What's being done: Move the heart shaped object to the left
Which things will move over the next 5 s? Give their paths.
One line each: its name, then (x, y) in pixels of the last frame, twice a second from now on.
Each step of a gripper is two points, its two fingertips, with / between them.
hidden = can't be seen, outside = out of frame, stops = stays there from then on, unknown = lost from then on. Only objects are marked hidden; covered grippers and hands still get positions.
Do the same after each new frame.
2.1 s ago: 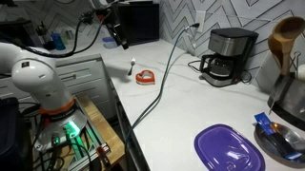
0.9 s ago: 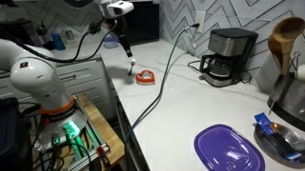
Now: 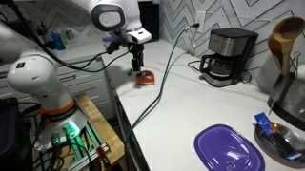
red heart-shaped cookie cutter: (145, 77) (145, 77) (145, 77) (145, 77) (147, 77) (144, 66) (135, 54) (129, 49) (124, 44) (118, 39) (112, 34)
gripper: (140, 77)/(142, 68) (142, 82)/(145, 72) (143, 85)/(147, 76) (145, 86)/(146, 82) (146, 85)/(147, 83) (144, 75)/(144, 74) (137, 61)/(137, 60) (131, 54)/(131, 54) (131, 54)/(130, 54) (130, 49)/(129, 49) (116, 35)/(115, 35)

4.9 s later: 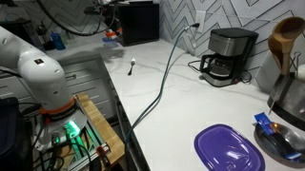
red heart-shaped cookie cutter: (113, 34) (103, 32) (102, 32) (97, 34) (91, 39) (91, 42) (95, 43) (98, 45) stops
gripper: (118, 36)/(117, 36) (110, 34)/(108, 34) (110, 33)/(109, 33) (103, 36)/(102, 36) (97, 40)/(96, 40) (98, 43)/(97, 44) (101, 42)/(100, 43) (103, 44)/(102, 44) (104, 45)/(101, 46) (103, 37)/(96, 40) (103, 29)/(93, 31)

